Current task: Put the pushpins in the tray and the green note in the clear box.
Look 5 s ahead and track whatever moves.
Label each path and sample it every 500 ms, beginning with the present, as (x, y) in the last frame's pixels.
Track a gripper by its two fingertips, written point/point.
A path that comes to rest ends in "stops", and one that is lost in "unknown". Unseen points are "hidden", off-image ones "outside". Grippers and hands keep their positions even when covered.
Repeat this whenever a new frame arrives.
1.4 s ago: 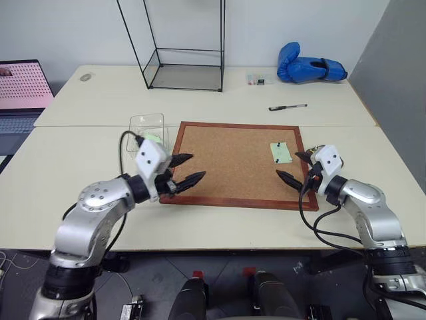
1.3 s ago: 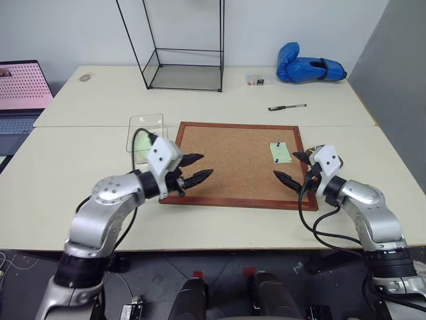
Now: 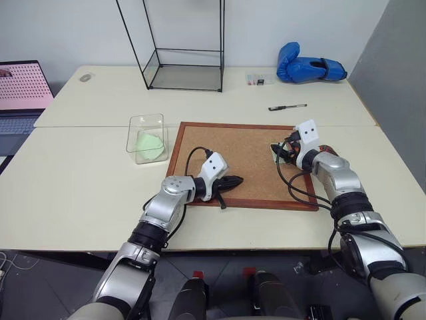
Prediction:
right gripper: (271, 145)/(281, 143) (275, 146)/(278, 143) (275, 141)/(277, 139) (285, 135)/(286, 133) (309, 147)/(311, 145) (321, 160)/(325, 157) (310, 159)/(319, 153) (289, 155)/(304, 147) (288, 160)/(299, 155) (294, 159)/(296, 157) (314, 158)/(316, 156)

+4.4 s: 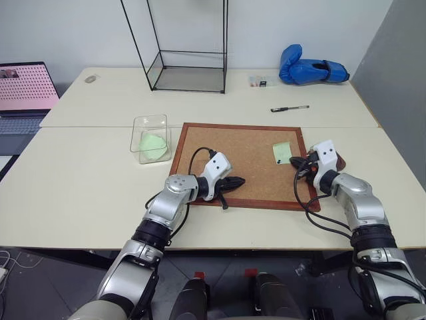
green note: (282, 153) (282, 153) (282, 153) (282, 153) (282, 153) (282, 153) (281, 153) (281, 153) (274, 142) (270, 140) (266, 138)
left gripper: (244, 179)/(246, 181) (244, 179)/(245, 181) (244, 179)/(245, 181) (244, 179)/(245, 181) (243, 179)/(245, 181) (243, 179)/(244, 181) (243, 179)/(244, 181) (242, 179)/(244, 181) (239, 172)/(242, 175) (231, 153)/(239, 158) (236, 143)/(246, 147)
right gripper: (290, 159)/(292, 157) (310, 158)/(312, 156) (329, 157)/(331, 155) (328, 161)/(331, 158) (319, 155)/(336, 144) (301, 153)/(316, 144) (290, 155)/(300, 149) (279, 157)/(283, 154) (270, 146)/(272, 145) (264, 146)/(267, 144) (258, 148)/(261, 145)

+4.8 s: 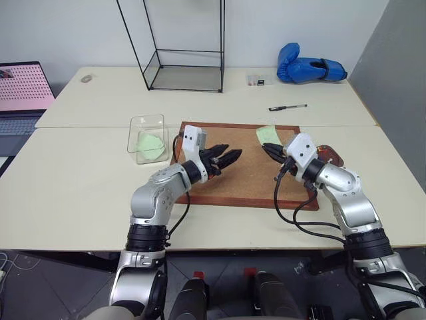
green note: (269, 137) (262, 138) (254, 139) (254, 139) (253, 139) (252, 140) (251, 146) (252, 149) (251, 149) (244, 143) (160, 130)
dark blue pushpin: hidden hidden (250, 153) (251, 149) (253, 145) hidden hidden hidden hidden hidden hidden
left gripper: (230, 145)/(242, 150) (245, 139)/(253, 142) (261, 133)/(263, 135) (257, 134)/(258, 135) (254, 133)/(255, 135) (252, 133)/(253, 134) (251, 137)/(252, 138) (253, 141)/(254, 142) (252, 140)/(253, 141) (244, 134)/(246, 135) (164, 119)/(165, 120)
right gripper: (261, 146)/(264, 143) (254, 151)/(257, 148) (248, 155)/(250, 153) (249, 151)/(251, 149) (251, 146)/(253, 143) (264, 135)/(267, 133) (307, 150)/(309, 148) (319, 160)/(322, 157) (316, 151)/(331, 142) (302, 141)/(326, 125) (248, 163)/(260, 135)

